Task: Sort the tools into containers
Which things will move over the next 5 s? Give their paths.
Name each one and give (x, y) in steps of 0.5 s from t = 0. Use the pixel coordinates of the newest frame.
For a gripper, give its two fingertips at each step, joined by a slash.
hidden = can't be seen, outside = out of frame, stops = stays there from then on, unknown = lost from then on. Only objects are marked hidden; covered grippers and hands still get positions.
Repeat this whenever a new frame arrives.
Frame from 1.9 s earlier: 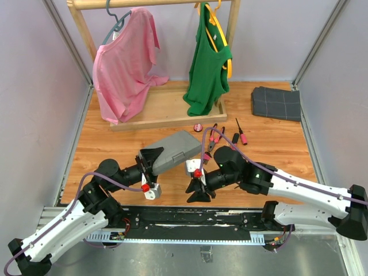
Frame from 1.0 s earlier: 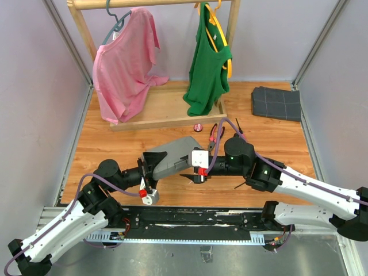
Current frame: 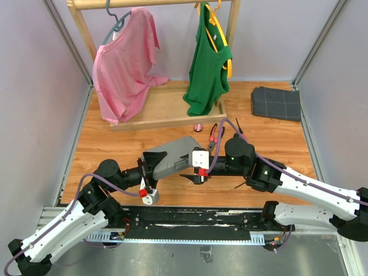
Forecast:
grey plastic tool case: (173, 157) (174, 158) (174, 160) (174, 164) (174, 168) (175, 171) (172, 155) (172, 155) stops
robot's left gripper: (167, 154)/(169, 164) (167, 155)/(169, 165) (167, 155)/(168, 165) (167, 158)/(168, 168) (169, 162)/(168, 172) (169, 165)/(168, 175) (165, 151)/(167, 161) (166, 152)/(168, 162) stops
robot's right gripper: (179, 175)/(179, 159) (179, 176)/(178, 165) (180, 175)/(180, 166) (178, 177)/(177, 170) (178, 182)/(177, 176) (181, 191)/(180, 186) (194, 208)/(192, 200) (185, 178)/(185, 162) (178, 175)/(178, 158) (179, 176)/(178, 161) (180, 177)/(179, 165)

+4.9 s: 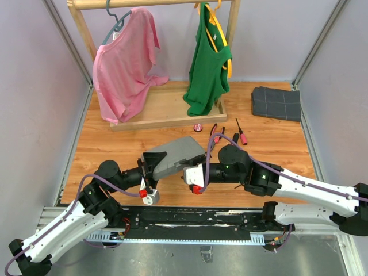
robot's right gripper: (181, 177)/(179, 164) (180, 175)/(179, 167) (182, 183)/(181, 175) (182, 175)/(181, 160) (179, 176)/(178, 161) (180, 176)/(179, 165) (179, 172)/(179, 167) (181, 176)/(180, 171) (182, 175)/(181, 169) (180, 168)/(180, 167) (179, 162)/(179, 161)

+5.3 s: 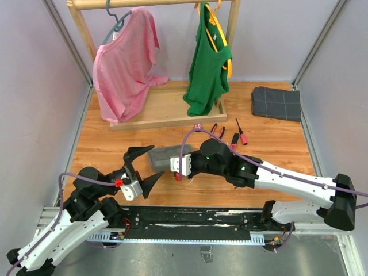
grey plastic tool case: (171, 158) (174, 162) (180, 174) (180, 174) (180, 175) (180, 176) (181, 178) stops
robot's left gripper: (155, 146)/(165, 170) (129, 136)/(149, 149) (143, 135)/(163, 139) (150, 143)/(169, 145) (152, 152)/(171, 153) (154, 155)/(174, 154) (148, 154)/(168, 152) (144, 156)/(163, 152) (141, 155)/(161, 151) (126, 139)/(146, 134) (114, 139)/(135, 133)
robot's right gripper: (180, 157)/(180, 156) (176, 161)/(175, 159) (186, 186)/(185, 177) (202, 175)/(209, 171) (203, 169)/(211, 166) (196, 173)/(202, 169) (199, 176)/(202, 173) (202, 175)/(204, 175) (196, 171)/(203, 164) (183, 177)/(184, 166) (182, 184)/(181, 173)

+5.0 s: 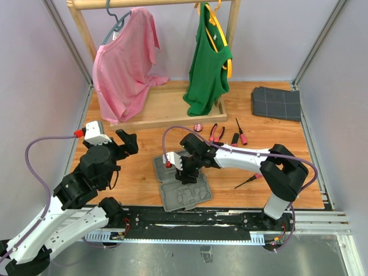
grey plastic tool case: (182, 180) (182, 179) (180, 176) (178, 169) stops
robot's left gripper: (114, 139)/(135, 133) (112, 139)/(133, 133) (109, 140)/(131, 133) (109, 140)/(131, 133) (111, 141)/(132, 134) (120, 145)/(141, 139) (134, 153)/(154, 149) (133, 159)/(153, 155) (132, 165)/(149, 160) (135, 165)/(149, 161) (139, 163)/(147, 161)
robot's right gripper: (182, 184)/(181, 173) (182, 182)/(181, 173) (177, 176)/(179, 170) (176, 169)/(181, 166) (174, 164)/(180, 165) (177, 159)/(187, 158) (201, 153)/(219, 148) (226, 148)/(247, 147) (229, 155)/(248, 156) (230, 153)/(244, 155) (231, 150)/(238, 151)

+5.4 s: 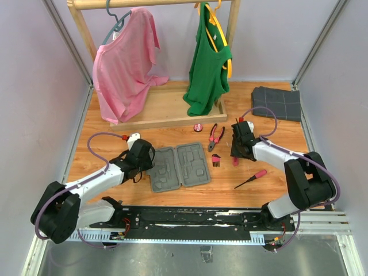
pink and black utility knife: (236, 151) (236, 152) (238, 152) (229, 151) (213, 152) (193, 156) (184, 157) (181, 158) (179, 158) (179, 157) (186, 160)
robot's left gripper: (143, 164)/(149, 162) (145, 163)/(151, 162) (149, 159)/(150, 158) (142, 157)/(153, 153) (142, 142)/(157, 139) (162, 142)/(175, 141) (169, 141)/(178, 140) (174, 142)/(178, 142) (175, 143)/(178, 143) (176, 139)/(179, 140) (191, 147)/(193, 150)
robot's right gripper: (234, 153)/(238, 154) (234, 155)/(239, 155) (236, 154)/(241, 155) (231, 155)/(235, 155) (212, 157)/(216, 156) (190, 163)/(194, 161) (185, 161)/(188, 158) (180, 163)/(183, 160) (178, 165)/(185, 159) (185, 161)/(196, 151) (209, 151)/(225, 149)

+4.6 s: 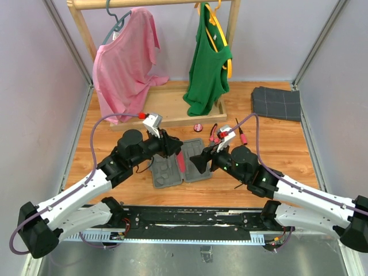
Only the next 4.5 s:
pink and black utility knife: (180, 157) (188, 160) (186, 159) (180, 159) (179, 157) (179, 153) (180, 149) (182, 147) (185, 146) (188, 145)
robot's left gripper: (180, 141)/(183, 142) (193, 148)/(195, 151) (188, 153)/(190, 157) (184, 165)/(185, 169) (184, 169)/(185, 172) (187, 168)/(188, 171) (190, 165)/(191, 167) (189, 164)/(189, 166) (188, 164)/(189, 166) (186, 162)/(189, 171)
robot's right gripper: (191, 157)/(204, 149) (213, 151)/(229, 150) (211, 151)/(226, 149) (199, 147)/(212, 148) (192, 145)/(199, 155) (181, 140)/(186, 149) (176, 140)/(180, 146) (175, 143)/(178, 146) (175, 145)/(176, 146) (182, 139)/(183, 141)

